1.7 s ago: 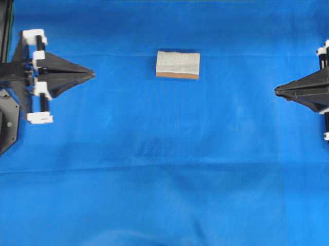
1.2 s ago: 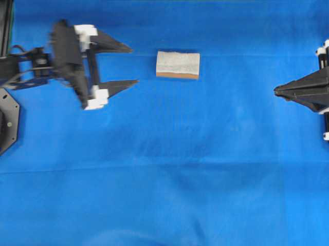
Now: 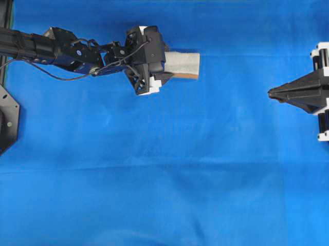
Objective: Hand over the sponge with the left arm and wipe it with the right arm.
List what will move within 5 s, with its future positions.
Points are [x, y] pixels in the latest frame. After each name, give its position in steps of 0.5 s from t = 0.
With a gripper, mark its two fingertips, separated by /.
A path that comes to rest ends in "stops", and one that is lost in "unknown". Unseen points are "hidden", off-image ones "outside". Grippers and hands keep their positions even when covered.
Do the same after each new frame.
grey and orange sponge: [178, 65] [176, 69] [173, 103] [171, 118] [170, 119] [169, 118] [169, 118] [168, 119] [172, 120] [175, 120] [178, 118]
robot's left gripper: [172, 47]/[177, 79] [169, 60]/[172, 74] [169, 89]/[170, 106] [163, 110]/[163, 127] [163, 106]/[163, 124] [163, 106]/[163, 124] [163, 107]/[163, 124] [165, 110]/[165, 122] [150, 95]/[150, 133] [107, 94]/[101, 136] [104, 95]/[98, 136]
robot's right gripper: [274, 100]/[273, 88] [272, 100]/[271, 89] [270, 102]/[269, 90] [255, 101]/[254, 89] [217, 130]/[214, 88] [178, 137]/[177, 98] [170, 139]/[170, 102] [172, 128]/[172, 112] [176, 127]/[176, 111] [184, 126]/[184, 110] [182, 129]/[182, 114]

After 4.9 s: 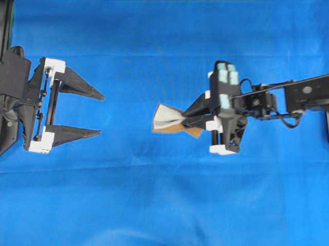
grey and orange sponge: [177, 121] [180, 104] [183, 87] [184, 74] [179, 119] [178, 134] [184, 91] [182, 88] [178, 116] [174, 143] [177, 117]
robot's right gripper: [183, 128]/[183, 112] [181, 132]/[182, 119] [184, 110]/[186, 98] [188, 80]/[192, 68] [184, 136]/[185, 123] [182, 152]/[182, 139] [188, 92]/[192, 80] [188, 90]/[191, 78] [180, 158]/[180, 145] [180, 145]/[181, 132] [182, 113]/[184, 100]

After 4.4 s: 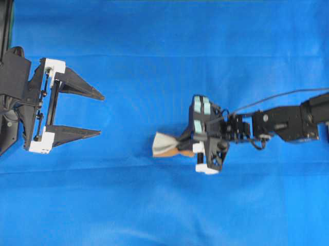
grey and orange sponge: [174, 146] [176, 120] [177, 110] [176, 111] [175, 112] [175, 113] stops
robot's left gripper: [104, 95]/[98, 136] [104, 95]/[98, 137] [104, 95]/[98, 136] [104, 95]/[98, 136] [104, 95]/[98, 136] [104, 95]/[98, 136] [104, 95]/[98, 136] [104, 95]/[98, 136] [89, 90]/[82, 132] [58, 89]/[49, 131] [41, 94]/[31, 133]
robot's right gripper: [180, 150]/[180, 137] [182, 114]/[184, 102] [182, 111]/[184, 98] [181, 116]/[184, 93] [178, 123]/[182, 92] [179, 127]/[181, 94] [193, 122]/[194, 84] [204, 119]/[205, 79] [225, 117]/[225, 76] [282, 115]/[279, 72] [297, 121]/[295, 81]

